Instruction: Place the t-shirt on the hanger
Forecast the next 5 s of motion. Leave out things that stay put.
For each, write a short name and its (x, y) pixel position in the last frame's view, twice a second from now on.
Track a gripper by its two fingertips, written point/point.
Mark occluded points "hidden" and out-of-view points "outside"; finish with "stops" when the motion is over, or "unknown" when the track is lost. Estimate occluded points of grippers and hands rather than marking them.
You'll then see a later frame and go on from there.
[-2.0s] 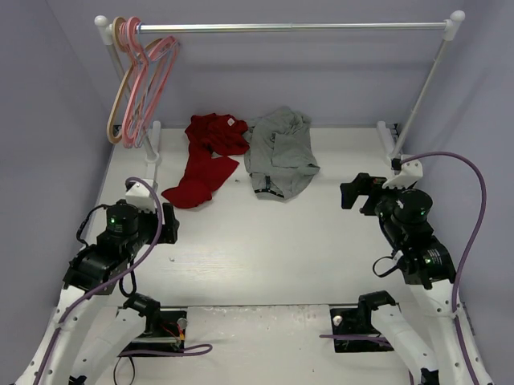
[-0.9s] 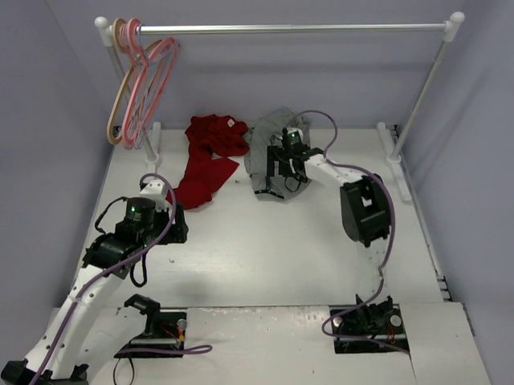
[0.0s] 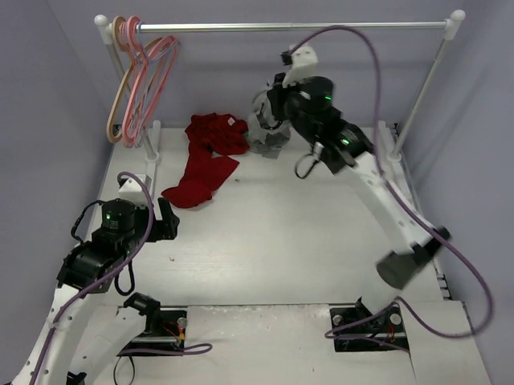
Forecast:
gray t-shirt: (271, 122) (254, 172) (237, 223) (243, 223) (257, 215) (268, 219) (276, 228) stops
robot's left gripper: (154, 220)/(178, 219) (169, 220)/(191, 221) (192, 254)/(210, 253) (213, 270)/(226, 272) (227, 251)/(227, 251) (217, 168)/(217, 168) (218, 197)/(218, 197) (204, 206)/(217, 208) (199, 240)/(210, 240) (206, 239)/(214, 239) (206, 234)/(206, 234)
robot's right gripper: (270, 94)/(270, 94) (273, 187)/(295, 180) (277, 220)/(299, 216) (290, 217)/(310, 216) (315, 183)/(315, 183) (361, 141)/(362, 141) (347, 151)/(348, 151) (304, 176)/(322, 173) (257, 238)/(265, 234) (251, 252)/(260, 248) (265, 246)/(265, 246)

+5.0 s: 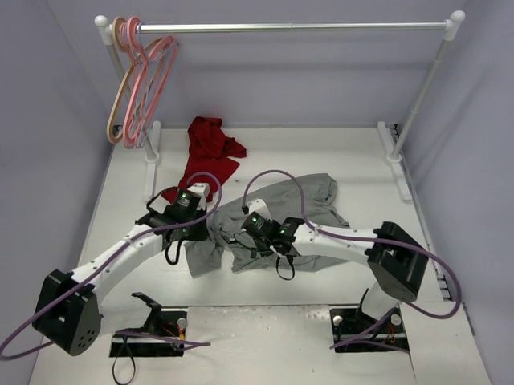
robot's left gripper: (206, 234)/(206, 234) (189, 231)/(197, 233) (212, 219)/(223, 221) (230, 230)/(241, 231) (245, 238)/(251, 238) (231, 232)/(232, 233) (208, 153)/(223, 155) (155, 116)/(171, 116) (141, 121)/(156, 121) (143, 129)/(156, 130) (147, 129)/(157, 129)
robot's right gripper: (265, 246)/(265, 246) (296, 196)/(305, 194) (296, 214)/(305, 212) (296, 227)/(306, 225) (300, 227)/(307, 226) (304, 220)/(304, 220) (291, 204)/(303, 200) (288, 206)/(300, 200) (286, 209)/(299, 203) stops

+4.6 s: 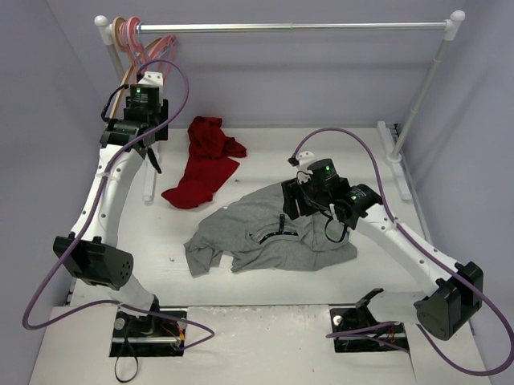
blue wire hanger: (153, 90) (153, 90) (153, 90) (153, 90) (153, 90) (154, 90) (156, 90) (157, 88) (160, 86) (169, 91) (191, 138)
robot's left gripper: (144, 130)/(157, 131) (147, 128)/(157, 129) (144, 123)/(154, 123) (147, 124)/(153, 124) (148, 125)/(154, 125) (153, 127)/(156, 127) (158, 122)/(162, 123) (160, 114)/(163, 114) (162, 107)/(162, 107) (161, 111)/(162, 111) (183, 169)/(183, 169)
robot's right gripper: (285, 210)/(299, 203) (284, 211)/(299, 204) (282, 213)/(297, 206) (282, 214)/(296, 206) (281, 214)/(296, 207) (281, 215)/(296, 208) (281, 215)/(295, 208) (280, 215)/(295, 208) (279, 214)/(294, 207) (281, 213)/(295, 206) (288, 219)/(304, 215)

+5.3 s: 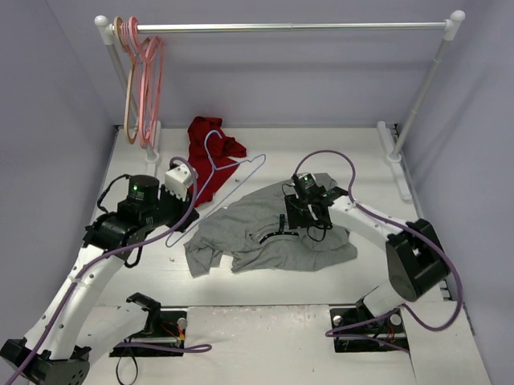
gray t-shirt: (275, 229) (277, 225) (277, 225) (277, 225) (277, 225) (278, 225) (279, 223) (281, 221) (285, 219) stops
blue wire hanger: (217, 188) (222, 206) (234, 216) (238, 221) (242, 223) (252, 219) (261, 207) (264, 198) (264, 192) (271, 187) (279, 180)
robot's left gripper: (198, 214)/(198, 215) (205, 231)/(205, 231) (214, 240)/(214, 240) (218, 244)/(218, 245) (222, 245)/(222, 245) (230, 245)/(230, 245) (240, 232)/(240, 232) (247, 223)/(247, 223) (249, 212)/(249, 213) (254, 211)/(255, 211) (267, 203)/(268, 204)
robot's right gripper: (292, 227)/(306, 225) (293, 187)/(302, 186) (292, 197)/(303, 195) (292, 202)/(302, 201) (298, 203)/(298, 203) (291, 192)/(291, 192) (280, 182)/(280, 182) (272, 171)/(272, 171) (287, 155)/(287, 155) (291, 158)/(291, 158) (277, 156)/(277, 156)

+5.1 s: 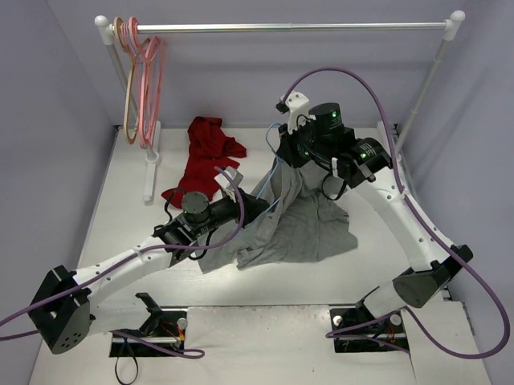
blue wire hanger: (280, 179) (284, 172) (286, 172) (287, 172) (288, 175) (291, 178) (302, 179) (308, 166) stops
robot's left gripper: (268, 202)/(268, 202) (272, 195)/(272, 196) (275, 192)/(275, 193) (274, 196)/(274, 196) (273, 200)/(273, 201) (275, 202)/(275, 202) (265, 180)/(274, 188) (230, 152)/(251, 157) (214, 163)/(233, 160) (260, 200)/(275, 198) (284, 201)/(296, 200)
robot's right gripper: (277, 153)/(277, 153) (280, 148)/(280, 148) (273, 165)/(284, 156) (309, 149)/(325, 137) (303, 160)/(317, 142) (292, 167)/(300, 151) (303, 168)/(304, 167) (311, 152)/(312, 151) (313, 152)/(314, 151) stops

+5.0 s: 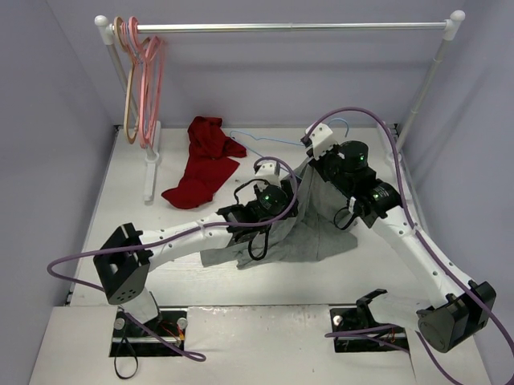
gray t-shirt: (291, 220) (291, 220) (291, 220) (291, 220) (289, 221) (283, 212) (281, 207) (274, 209) stops
blue wire hanger: (308, 164) (307, 167) (307, 167) (307, 167) (310, 170) (311, 172) (306, 173) (293, 174) (294, 170) (300, 177) (299, 180)
robot's left gripper: (284, 201)/(295, 200) (277, 202)/(289, 201) (279, 201)/(291, 200) (283, 210)/(293, 210) (266, 199)/(266, 199) (232, 168)/(233, 168) (223, 151)/(223, 150) (233, 156)/(233, 156) (237, 165)/(238, 165) (243, 162)/(243, 162) (257, 162)/(257, 162)
robot's right gripper: (316, 155)/(317, 154) (316, 158)/(317, 158) (316, 158)/(317, 158) (315, 159)/(316, 158) (319, 162)/(320, 161) (324, 161)/(325, 160) (323, 162)/(324, 161) (302, 161)/(303, 160) (300, 160)/(301, 159) (301, 167)/(302, 167) (295, 170)/(296, 169)

